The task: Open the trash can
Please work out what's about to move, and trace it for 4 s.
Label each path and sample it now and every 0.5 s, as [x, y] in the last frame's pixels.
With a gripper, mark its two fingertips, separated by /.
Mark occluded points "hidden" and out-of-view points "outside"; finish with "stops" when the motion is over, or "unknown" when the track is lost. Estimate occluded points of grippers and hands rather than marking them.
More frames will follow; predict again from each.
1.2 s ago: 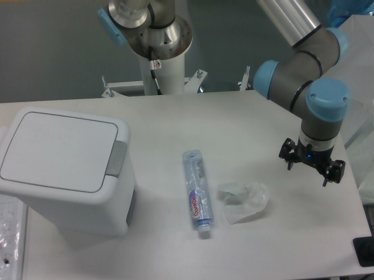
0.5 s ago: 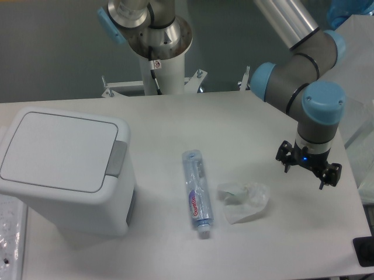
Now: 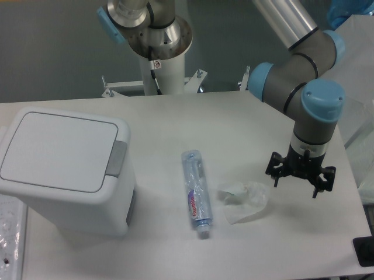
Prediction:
white trash can lid: [59, 152] [59, 152] [59, 152] [59, 152] [59, 152] [59, 152] [57, 148] [34, 134] [9, 123]
gripper: [314, 194]/[278, 184] [302, 209]/[262, 206] [239, 208]/[194, 200] [199, 174]/[156, 162] [166, 169]/[123, 155] [160, 168]/[119, 153] [159, 170]/[118, 156] [160, 171]/[118, 158] [191, 169]/[146, 158]

